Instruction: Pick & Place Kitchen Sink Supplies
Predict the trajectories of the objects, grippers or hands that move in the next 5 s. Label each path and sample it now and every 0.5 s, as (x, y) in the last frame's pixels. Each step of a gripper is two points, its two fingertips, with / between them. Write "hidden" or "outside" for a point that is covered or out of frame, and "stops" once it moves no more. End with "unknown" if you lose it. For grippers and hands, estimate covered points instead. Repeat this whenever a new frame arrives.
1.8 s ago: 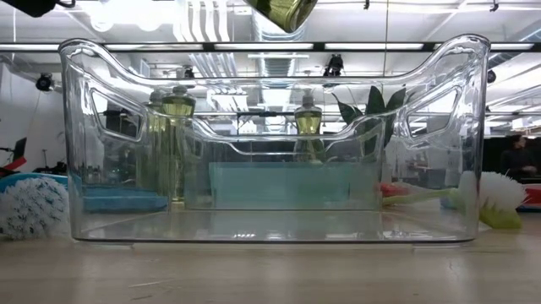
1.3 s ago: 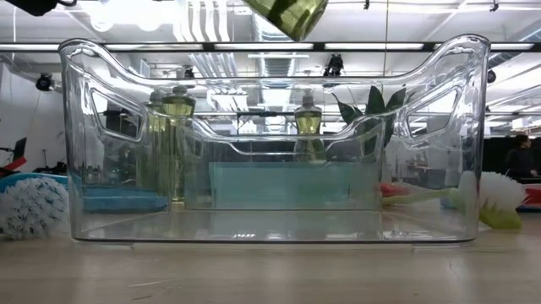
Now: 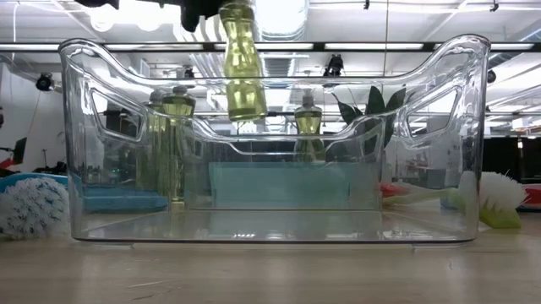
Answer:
yellow dish soap bottle: (242, 57) (249, 94) (256, 118) (264, 133) (267, 136) (268, 133) (279, 134) (296, 137) (313, 141) (319, 144) (319, 145)
robot's left gripper: (243, 1)/outside (253, 37)/(257, 33) (259, 65)/(264, 62) (268, 82)/(273, 80) (272, 90)/(277, 86) (272, 70)/(277, 66) (274, 67)/(279, 63) (295, 69)/(300, 66) (321, 78)/(326, 75) (320, 86)/(328, 82) (310, 65)/(319, 58)

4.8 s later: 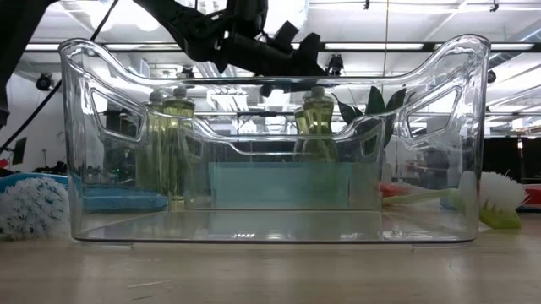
yellow dish soap bottle: (179, 146) (179, 146) (179, 146) (179, 146) (179, 146) (179, 146) (181, 146) (181, 146) (182, 146) (185, 143) (202, 124)
robot's left gripper: (317, 79)/(326, 74) (284, 47)/(293, 39) (207, 36)/(218, 34) (158, 62)/(173, 60) (149, 74)/(164, 75) (157, 76)/(172, 78) (167, 85)/(182, 85) (178, 89)/(192, 87) (183, 89)/(196, 87) (189, 86)/(196, 85) (200, 54)/(207, 53)

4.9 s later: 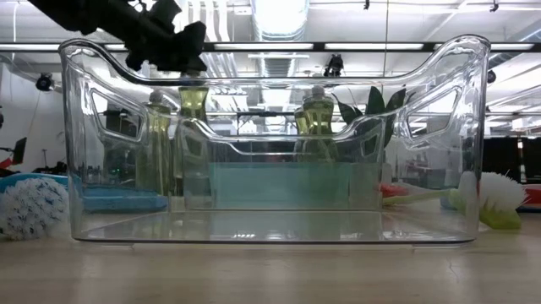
yellow dish soap bottle: (195, 132) (222, 104) (241, 105) (255, 132) (264, 147) stops
robot's left gripper: (197, 64)/(204, 63) (214, 33)/(220, 29) (251, 43)/(256, 40) (264, 82)/(269, 80) (267, 96)/(272, 94) (266, 103)/(276, 100) (262, 94)/(272, 91) (260, 85)/(270, 81) (244, 60)/(255, 54) (198, 53)/(207, 47) (157, 59)/(169, 55)

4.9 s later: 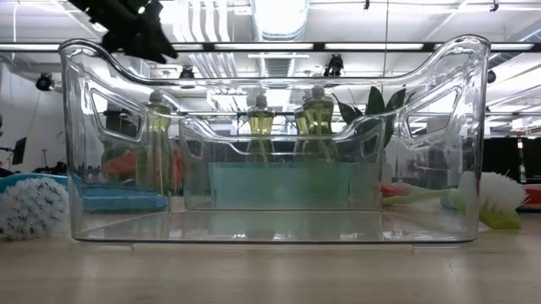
yellow dish soap bottle: (156, 147) (156, 147) (156, 147) (156, 147) (157, 146) (162, 143) (166, 140) (176, 126) (194, 94) (223, 94) (263, 110)
robot's left gripper: (163, 59)/(174, 55) (144, 83)/(157, 80) (148, 92)/(161, 89) (153, 91)/(166, 88) (155, 93)/(168, 90) (155, 96)/(165, 95) (160, 94)/(166, 93) (171, 71)/(177, 68) (189, 41)/(193, 36) (223, 40)/(226, 35) (264, 48)/(268, 44)

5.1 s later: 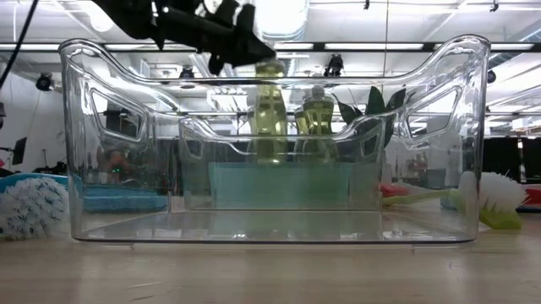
yellow dish soap bottle: (270, 113) (277, 133) (278, 139) (278, 144) stops
robot's left gripper: (268, 55)/(272, 52) (279, 77)/(283, 74) (278, 85)/(283, 83) (276, 90)/(282, 86) (268, 91)/(279, 83) (242, 69)/(250, 57) (207, 86)/(213, 69) (151, 128)/(162, 120) (124, 176)/(139, 171) (117, 193)/(131, 190) (113, 208)/(119, 212)

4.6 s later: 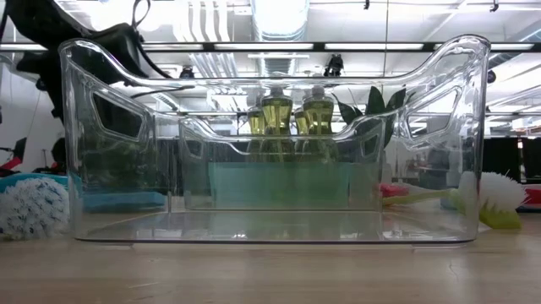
blue sponge: (124, 195) (130, 185) (136, 176) (149, 154) (192, 108) (250, 78) (280, 100) (290, 127) (291, 151) (291, 179) (290, 202)
robot's left gripper: (116, 196)/(129, 195) (118, 206)/(121, 209) (150, 179)/(150, 179) (164, 142)/(164, 142) (202, 96)/(202, 96) (260, 37)/(260, 37) (289, 77)/(289, 77) (290, 118)/(290, 118) (289, 120)/(289, 120) (288, 123)/(287, 123) (275, 114)/(276, 111)

